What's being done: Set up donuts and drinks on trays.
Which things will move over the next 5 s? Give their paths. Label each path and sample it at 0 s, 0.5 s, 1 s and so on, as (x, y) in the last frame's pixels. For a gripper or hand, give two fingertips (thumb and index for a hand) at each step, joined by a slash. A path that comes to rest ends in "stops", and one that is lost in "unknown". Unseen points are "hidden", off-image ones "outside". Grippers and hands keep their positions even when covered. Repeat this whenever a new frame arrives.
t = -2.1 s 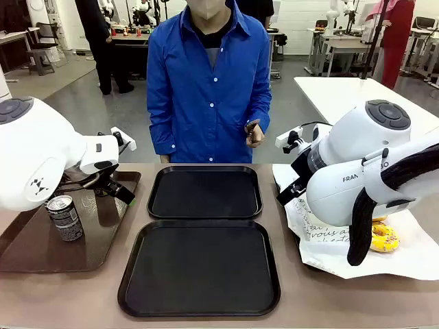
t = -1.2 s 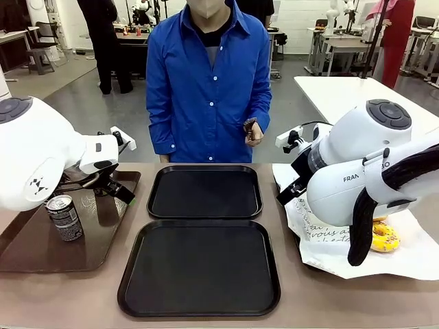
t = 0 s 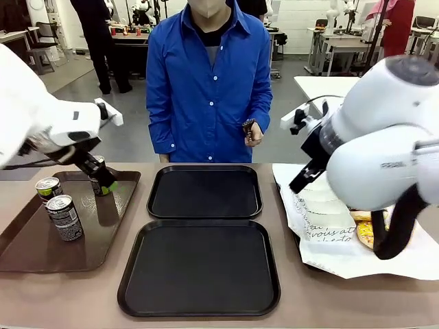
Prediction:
metal tongs: (248, 129) (249, 130) (251, 132) (257, 134) (271, 130) (312, 124) (367, 135) (377, 150) (377, 151) (369, 146) (345, 143)
red-glazed donut: hidden (348, 186) (348, 186) (348, 186) (348, 186) (348, 186) (348, 186) (348, 186) (348, 183) (349, 170) (344, 147)
hand on the left: (169, 169)/(165, 175) (169, 169)/(165, 175) (169, 169)/(165, 175) (169, 169)/(165, 175) (169, 169)/(165, 175) (169, 169)/(166, 176) (171, 169)/(167, 176) (172, 168)/(169, 175) (171, 168)/(168, 175) (173, 162)/(169, 170) (207, 154)/(204, 162)
hand on the right: (248, 127)/(252, 139) (248, 128)/(252, 140) (250, 130)/(254, 141) (254, 131)/(258, 143) (273, 128)/(277, 140) (314, 118)/(323, 131) (364, 127)/(377, 137) (373, 146)/(381, 159) (373, 145)/(382, 157) (366, 137)/(377, 145) (338, 139)/(349, 144)
robot's left gripper: (110, 188)/(87, 170) (72, 193)/(46, 172) (76, 188)/(51, 175) (10, 149)/(7, 170) outside outside outside outside outside outside outside
robot's right gripper: (320, 170)/(297, 189) (367, 159)/(339, 183) (365, 171)/(338, 182) (408, 199)/(401, 178) outside outside outside stops

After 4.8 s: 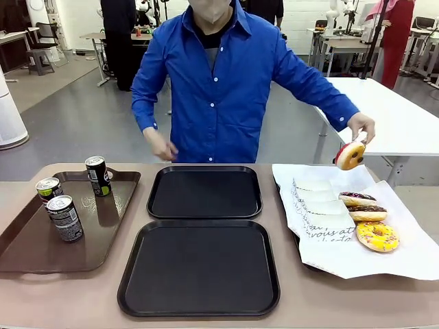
metal tongs: (358, 145) (325, 140) (311, 136) (305, 129) (269, 122) (240, 126) (237, 129) (268, 125) (282, 127) (280, 128) (266, 130)
red-glazed donut: (350, 156) (334, 135) (324, 127) (314, 117) (253, 107) (206, 120) (198, 141) (202, 161) (233, 249) (236, 275) (236, 275)
white paper box with script: (313, 188) (313, 188) (313, 188) (293, 167) (217, 149) (198, 147) (198, 150) (206, 173) (234, 263) (238, 281) (238, 281)
hand on the left: (177, 151)/(174, 160) (253, 159)/(250, 165) (295, 182)/(299, 183) (276, 160)/(279, 172) (204, 138)/(203, 149) (185, 133)/(184, 143) (185, 135)/(183, 145) (188, 156)/(188, 169) (213, 238)/(213, 259) (209, 247)/(204, 263) (186, 142)/(185, 148)
hand on the right: (354, 138)/(366, 143) (313, 140)/(322, 147) (300, 138)/(310, 145) (295, 132)/(304, 139) (271, 125)/(274, 135) (250, 123)/(247, 133) (242, 121)/(239, 131) (261, 125)/(267, 138) (274, 127)/(280, 138) (270, 127)/(277, 139) (257, 129)/(263, 140)
robot's left gripper: outside (30, 166)/outside (59, 185)/(15, 187) (68, 193)/(28, 195) (70, 195)/(32, 198) (70, 195)/(32, 198) (76, 200)/(39, 202) (78, 203)/(43, 202) (80, 210)/(44, 210) (79, 214)/(44, 213) (78, 217)/(48, 218)

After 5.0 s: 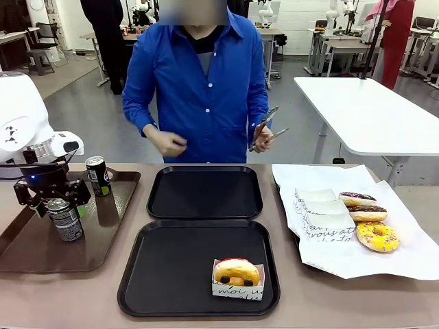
metal tongs: (266, 130) (253, 130) (271, 132) (290, 133) (300, 135) (303, 135) (312, 134) (333, 141) (371, 156) (385, 169) (372, 164)
chocolate donut with sprinkles: (357, 200) (357, 200) (357, 200) (357, 200) (357, 200) (357, 200) (357, 200) (357, 200) (357, 200) (356, 201) (348, 186)
white paper box with script: (317, 201) (317, 201) (317, 201) (317, 201) (317, 201) (317, 201) (313, 198) (294, 181) (233, 169) (207, 160) (206, 158)
black and green soda can: (65, 219) (67, 219) (66, 219) (66, 219) (67, 215) (68, 208) (73, 211) (94, 216) (125, 227) (150, 232) (157, 233)
hand on the left: (186, 142)/(185, 148) (151, 168)/(148, 174) (167, 157)/(165, 164) (183, 146)/(181, 153) (229, 154)/(228, 161) (297, 181)/(293, 190) (299, 189)/(299, 201) (280, 180)/(280, 189) (219, 160)/(218, 171) (196, 147)/(193, 159) (195, 146)/(192, 157)
hand on the right: (257, 129)/(263, 140) (246, 129)/(251, 141) (263, 130)/(271, 141) (280, 130)/(291, 141) (290, 131)/(302, 140) (289, 130)/(303, 139) (296, 130)/(310, 138) (318, 135)/(332, 142) (367, 148)/(382, 158) (382, 162)/(393, 176) (371, 156)/(383, 167)
robot's left gripper: (78, 217)/(48, 218) (79, 219)/(56, 221) (78, 219)/(56, 221) (78, 219)/(56, 220) (75, 221)/(56, 215) (79, 209)/(62, 203) (79, 211)/(62, 205) (98, 218)/(82, 209) (133, 230)/(121, 219) (158, 238)/(146, 226) (167, 237)/(156, 226)

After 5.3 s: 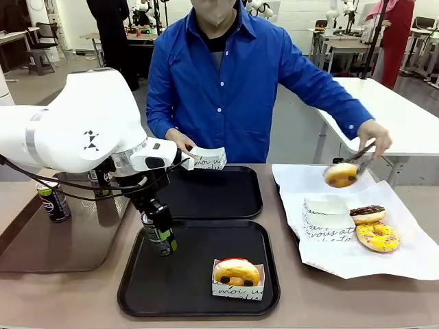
metal tongs: (361, 158) (307, 141) (267, 138) (237, 136) (248, 136) (258, 135) (270, 132) (273, 130) (263, 131) (257, 131) (258, 131)
chocolate donut with sprinkles: (342, 175) (307, 145) (250, 144) (205, 144) (207, 152) (210, 160) (227, 197) (238, 227) (239, 232) stops
white paper box with script: (207, 158) (209, 160) (207, 158) (205, 158) (208, 164) (211, 170) (229, 206) (239, 234) (239, 238) stops
black and green soda can: (158, 233) (168, 228) stops
hand on the left: (196, 147)/(193, 157) (198, 149)/(195, 161) (195, 144)/(192, 156) (192, 142)/(190, 154) (194, 149)/(193, 161) (196, 156)/(195, 169) (211, 190)/(211, 207) (217, 207)/(215, 222) (185, 178)/(179, 187) outside outside
hand on the right: (361, 149)/(375, 158) (300, 135)/(310, 143) (269, 130)/(272, 139) (245, 126)/(243, 137) (246, 130)/(248, 141) (247, 135)/(252, 145) (255, 132)/(260, 144) (259, 129)/(263, 142) (249, 132)/(254, 143) (243, 134)/(249, 144) (245, 132)/(250, 143)
robot's left gripper: (166, 237)/(155, 226) (176, 233)/(164, 222) (182, 233)/(170, 224) (179, 235)/(167, 225) (181, 233)/(163, 220) (169, 221)/(147, 204) (128, 204)/(103, 188) (83, 177)/(53, 169) (85, 178)/(56, 169) (85, 178)/(56, 170) (83, 160)/(52, 154)

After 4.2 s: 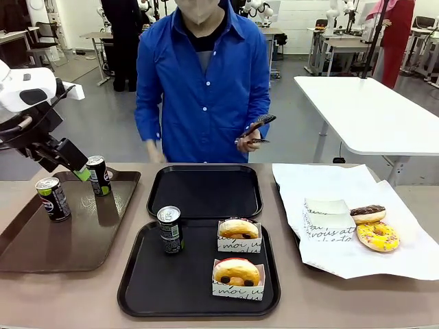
metal tongs: (257, 132) (257, 131) (258, 131) (259, 131) (317, 138) (370, 156) (403, 173) (395, 182) (393, 170) (374, 142) (334, 131)
chocolate-glazed donut: (367, 214) (367, 214) (367, 214) (367, 214) (367, 214) (367, 214) (366, 214) (366, 213) (363, 202) (354, 159) (335, 130)
hand on the left: (165, 161)/(158, 167) outside outside outside outside outside (174, 172)/(170, 179) (175, 170)/(172, 177) (172, 172)/(169, 178) outside (164, 171)/(161, 178)
hand on the right: (243, 134)/(248, 144) (244, 133)/(249, 143) (245, 132)/(250, 143) (246, 130)/(251, 142) (313, 133)/(326, 145) (370, 145)/(388, 155) (399, 164)/(414, 180) (393, 176)/(405, 192) (391, 163)/(400, 176) (373, 132)/(386, 141) (326, 128)/(339, 140)
robot's left gripper: (85, 178)/(56, 170) (85, 177)/(56, 169) (74, 151)/(42, 147) (57, 162)/(23, 160) (58, 164)/(24, 164) (59, 169)/(24, 169) (61, 178)/(28, 178) (60, 192)/(26, 191) (63, 198)/(30, 198) (60, 202)/(46, 202) (58, 202)/(48, 202)

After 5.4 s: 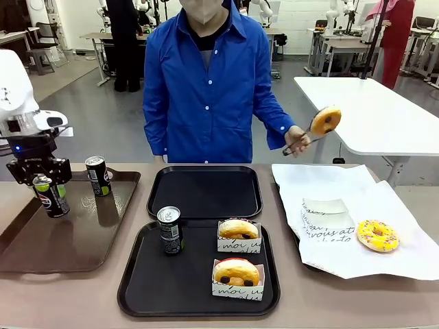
metal tongs: (309, 136) (308, 135) (306, 133) (306, 132) (305, 129) (266, 130) (237, 134) (249, 133) (272, 127) (276, 125) (274, 124)
chocolate-glazed donut: (325, 121) (323, 119) (322, 117) (322, 115) (320, 112) (254, 124) (206, 139) (202, 148) (201, 153) (220, 175) (235, 196)
white paper box with script: (324, 212) (324, 212) (324, 212) (320, 207) (301, 190) (242, 165) (206, 156) (202, 157) (203, 162) (221, 183) (235, 201)
black and green soda can: (51, 195) (42, 179) (33, 163) (33, 157) (50, 160) (84, 166) (64, 169) (12, 167) (13, 167) (18, 168) (47, 166)
hand on the left: (165, 168)/(161, 175) (215, 175)/(210, 182) (264, 183)/(260, 190) (291, 187)/(289, 197) (290, 177)/(289, 189) (231, 151)/(229, 161) (193, 141)/(193, 151) (189, 141)/(189, 152) (188, 146)/(189, 157) (204, 169)/(206, 181) (203, 170)/(202, 177)
hand on the right: (289, 139)/(302, 143) (288, 138)/(300, 142) (286, 136)/(299, 141) (286, 135)/(299, 140) (287, 132)/(299, 138) (266, 126)/(268, 135) (249, 124)/(246, 134) (252, 126)/(253, 137) (262, 125)/(269, 137) stops
robot's left gripper: (61, 196)/(41, 196) (45, 158)/(20, 159) (41, 155)/(16, 156) (42, 156)/(16, 158) (62, 160)/(39, 161) (112, 169)/(93, 168) (67, 165)/(51, 164) (11, 158)/outside (11, 159)/outside (11, 159)/outside (56, 163)/(43, 161)

